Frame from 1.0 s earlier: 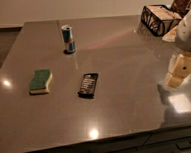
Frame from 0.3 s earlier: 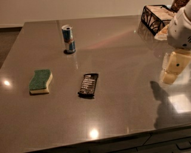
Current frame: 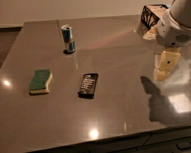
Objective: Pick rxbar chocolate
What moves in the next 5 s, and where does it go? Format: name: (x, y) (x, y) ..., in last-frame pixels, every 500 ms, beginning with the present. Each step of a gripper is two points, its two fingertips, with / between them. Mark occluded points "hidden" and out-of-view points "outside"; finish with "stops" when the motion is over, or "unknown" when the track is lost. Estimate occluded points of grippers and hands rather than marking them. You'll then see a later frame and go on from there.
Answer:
black chocolate RXBAR: (89, 85) (89, 85) (89, 85) (89, 85) (89, 85) (89, 85) (89, 85) (88, 84) (87, 82) (88, 81) (90, 76)
robot gripper: (144, 39)/(158, 83) (125, 41)/(149, 81) (106, 45)/(138, 82) (93, 52)/(127, 83) (82, 60)/(118, 87) (72, 69)/(110, 93) (70, 75)/(104, 96) (71, 80)/(97, 95) (77, 84)/(88, 91) (78, 83)/(89, 90) (80, 78)/(91, 85)

